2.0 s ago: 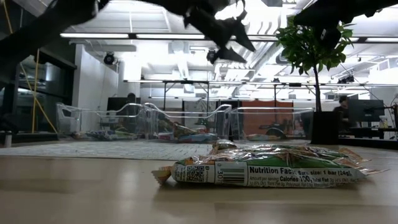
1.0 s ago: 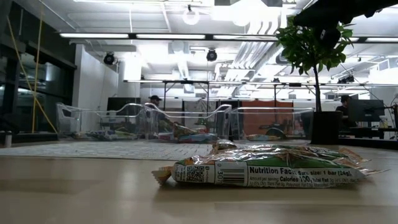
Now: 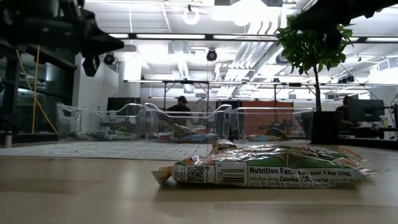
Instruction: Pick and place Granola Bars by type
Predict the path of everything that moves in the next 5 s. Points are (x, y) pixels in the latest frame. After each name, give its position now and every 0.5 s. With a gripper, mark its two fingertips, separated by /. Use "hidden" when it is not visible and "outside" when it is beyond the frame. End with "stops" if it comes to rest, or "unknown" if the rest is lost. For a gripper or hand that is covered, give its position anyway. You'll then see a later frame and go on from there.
blue granola bar: (225, 147) (225, 147) (225, 147) (225, 147) (225, 147) (225, 147) (225, 147) (225, 147) (226, 145) (218, 131) (218, 96)
robot's left gripper: (125, 45)/(125, 45) (114, 33)/(114, 33) (109, 40)/(109, 40) (101, 82)/(101, 82) (96, 93)/(96, 93) (94, 95)/(94, 95) stops
robot's right gripper: (290, 25)/(290, 25) (289, 29)/(289, 29) (288, 28)/(288, 28) (288, 25)/(288, 25) (272, 58)/(272, 58) (240, 100)/(240, 100) (218, 112)/(233, 119) (215, 133)/(233, 141) (208, 143)/(225, 151) (209, 141)/(214, 143) (201, 89)/(203, 90)

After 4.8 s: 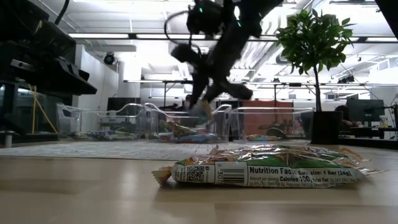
blue granola bar: (201, 113) (241, 84) (263, 110) (259, 134) stops
green granola bar: (294, 154) (294, 154) (294, 154) (294, 154) (294, 154) (294, 154) (294, 154) (294, 154) (294, 152) (294, 148) (254, 123)
robot's right gripper: (191, 111)/(194, 112) (239, 81)/(241, 80) (260, 107)/(262, 107) (244, 103)/(252, 104) (208, 42)/(213, 52) (263, 69)/(268, 83) (291, 109)/(292, 126) (302, 130)/(290, 137) (331, 141)/(307, 144) (321, 164)/(304, 161) (292, 149)/(288, 149)

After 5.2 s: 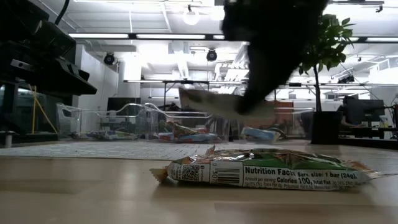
green granola bar: (228, 106) (223, 66) (259, 94) (264, 113) (264, 130) stops
green granola bar: (274, 161) (274, 161) (274, 161) (274, 161) (274, 161) (274, 161) (274, 161) (274, 161) (274, 161) (274, 161) (268, 146)
robot's right gripper: (243, 114)/(243, 115) (225, 70)/(228, 69) (263, 95)/(265, 94) (262, 118)/(265, 117) (246, 115)/(254, 115) (203, 65)/(210, 74) (221, 55)/(225, 69) (282, 85)/(273, 100) (298, 142)/(283, 146) (291, 176)/(281, 173) (275, 171)/(274, 170)

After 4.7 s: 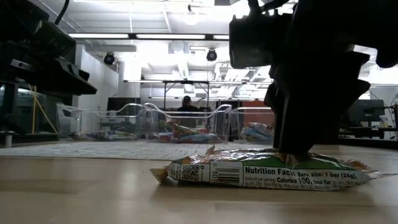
green granola bar: (274, 161) (264, 137) (254, 113) (249, 96) (263, 104) (271, 112) (281, 136) stops
robot's right gripper: (286, 176)/(279, 173) (232, 133)/(236, 135) (199, 72)/(204, 74) (247, 98)/(251, 98) (261, 106)/(265, 106) (265, 107)/(270, 106) (220, 92)/(227, 96) (176, 17)/(177, 33) (235, 24)/(231, 50) (272, 111)/(258, 125) (302, 146)/(274, 156)

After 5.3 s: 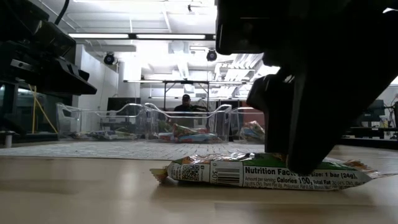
green granola bar: (266, 172) (263, 172) (234, 166) (191, 125) (205, 93) (242, 106) (254, 115) (256, 123) stops
robot's right gripper: (295, 182)/(271, 180) (299, 219)/(275, 203) (293, 210)/(279, 200) (154, 100)/(160, 101) (210, 97)/(215, 95) (244, 104)/(248, 102) (260, 118)/(263, 116) (254, 103)/(262, 99) (227, 48)/(233, 51) (260, 8)/(260, 8) outside

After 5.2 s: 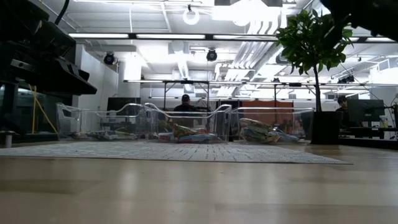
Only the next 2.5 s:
robot's right gripper: outside outside (312, 55)/(312, 55) stops

